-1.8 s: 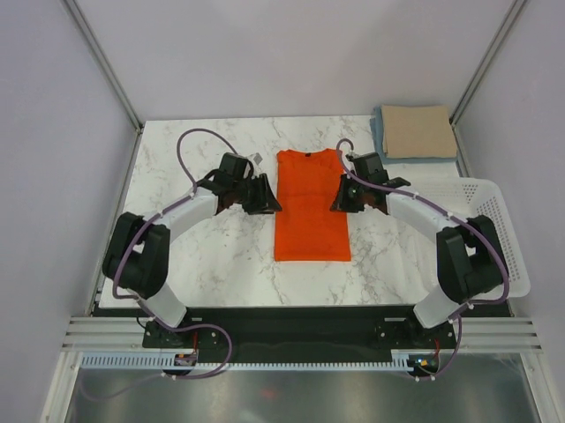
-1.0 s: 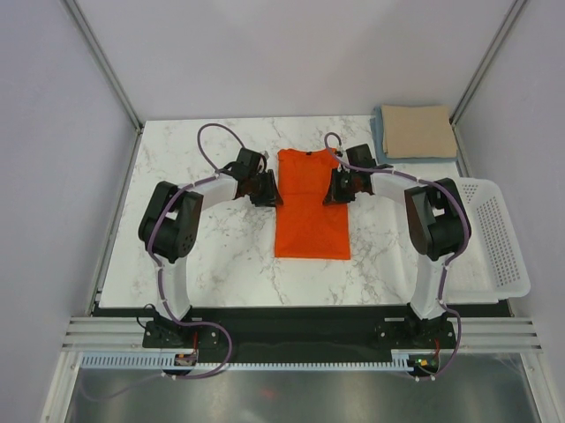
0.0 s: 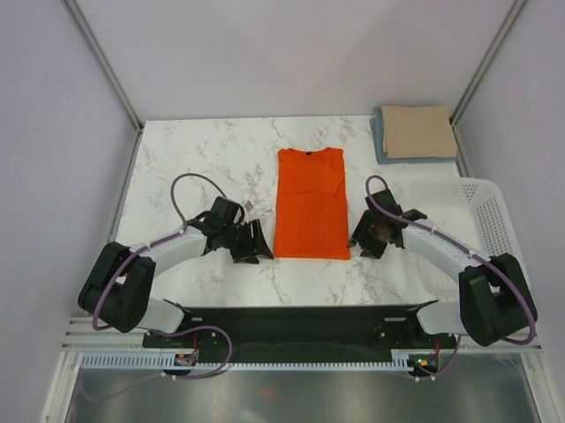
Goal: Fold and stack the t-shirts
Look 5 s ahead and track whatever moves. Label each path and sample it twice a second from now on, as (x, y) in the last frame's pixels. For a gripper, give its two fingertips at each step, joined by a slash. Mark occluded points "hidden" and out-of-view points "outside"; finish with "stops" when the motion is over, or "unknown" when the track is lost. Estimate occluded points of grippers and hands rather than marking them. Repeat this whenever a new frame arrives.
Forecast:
robot's left gripper: (259, 261)/(272, 256) (263, 267)/(275, 262) (268, 268)/(280, 263) (268, 268)/(281, 262) (264, 264)/(277, 260) (265, 257)/(278, 253) (264, 214)/(284, 214) (261, 248)/(276, 245) (269, 260)/(279, 255) (276, 255)/(277, 255) (277, 261)/(277, 261)
robot's right gripper: (347, 246)/(360, 254) (344, 255)/(355, 262) (345, 254)/(352, 259) (345, 254)/(350, 258) (344, 253)/(350, 257) (344, 253)/(349, 257) (344, 253)/(349, 257) (344, 254)/(349, 257) (344, 254)/(349, 257) (346, 256)/(347, 257) (348, 259)/(348, 259)

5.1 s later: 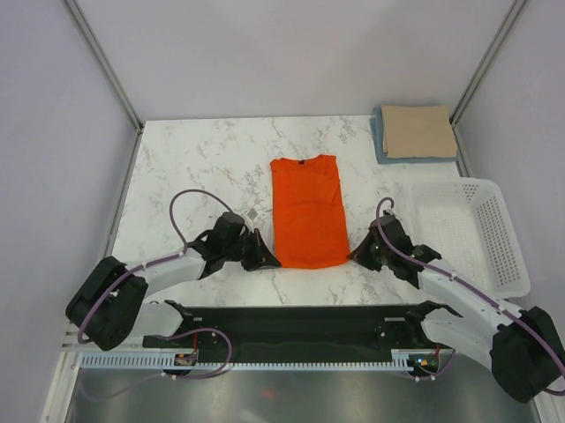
orange t-shirt: (309, 213) (307, 219) (307, 204) (306, 193) (304, 186) (303, 180) (302, 179) stops
robot's left gripper: (280, 264)/(280, 264) (278, 268)/(278, 268) (276, 221)/(276, 221) (274, 175)/(274, 175) (271, 161)/(271, 161) (270, 157)/(270, 157) (257, 163)/(267, 156) (265, 164)/(272, 159) (265, 161)/(271, 155) (263, 161)/(268, 154) (266, 149)/(271, 144)
robot's right gripper: (348, 258)/(348, 258) (352, 255)/(352, 255) (346, 204)/(346, 204) (337, 161)/(337, 161) (331, 149)/(331, 149) (330, 149)/(330, 149) (331, 152)/(341, 156) (328, 157)/(337, 158) (334, 160)/(334, 160) stops

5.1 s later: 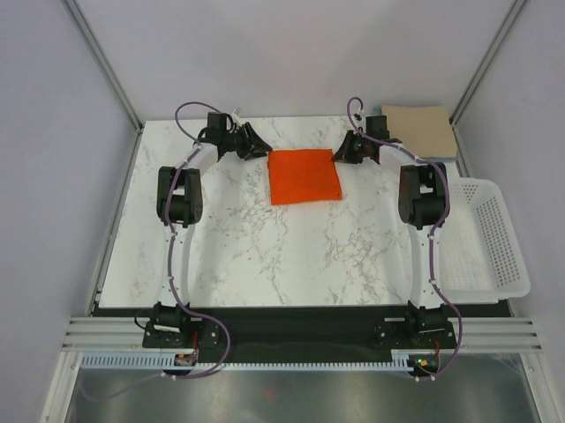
orange t-shirt: (305, 176) (305, 176) (304, 177) (302, 179) (300, 182) (298, 182) (298, 182) (298, 182) (311, 177) (341, 166) (382, 142)
robot's left gripper: (267, 154)/(272, 149) (272, 155)/(273, 154) (271, 158)/(273, 154) (254, 170)/(258, 165) (280, 183)/(285, 180) (273, 188)/(277, 185) (273, 189)/(277, 185) (273, 190)/(278, 187) (265, 184)/(271, 180) (258, 201)/(265, 198) (261, 208)/(268, 205)
robot's right gripper: (333, 160)/(333, 160) (333, 160)/(333, 160) (333, 161)/(333, 161) (335, 169)/(335, 169) (333, 170)/(342, 174) (330, 167)/(342, 170) (324, 167)/(337, 170) (329, 170)/(331, 170) (339, 163)/(339, 163) (363, 140)/(363, 140) (397, 114)/(397, 114)

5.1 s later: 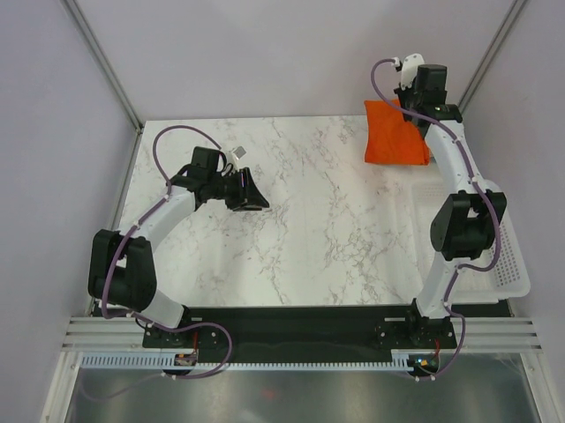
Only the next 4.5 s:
orange t-shirt: (395, 134) (406, 128) (407, 127) stops
robot's left gripper: (262, 208)/(269, 205) (262, 208)/(269, 206) (265, 210)/(271, 208) (265, 211)/(271, 209) (265, 211)/(271, 209) (264, 211)/(271, 209) (257, 175)/(268, 176) (236, 190)/(255, 199) (235, 202)/(252, 214) (235, 203)/(252, 214)
robot's right gripper: (409, 106)/(409, 106) (426, 98)/(426, 98) (438, 99)/(438, 99) (436, 91)/(436, 91) (436, 96)/(436, 96) (430, 94)/(456, 90) (393, 101)/(423, 106) (385, 182)/(409, 190) (387, 194)/(413, 203) (388, 193)/(414, 202)

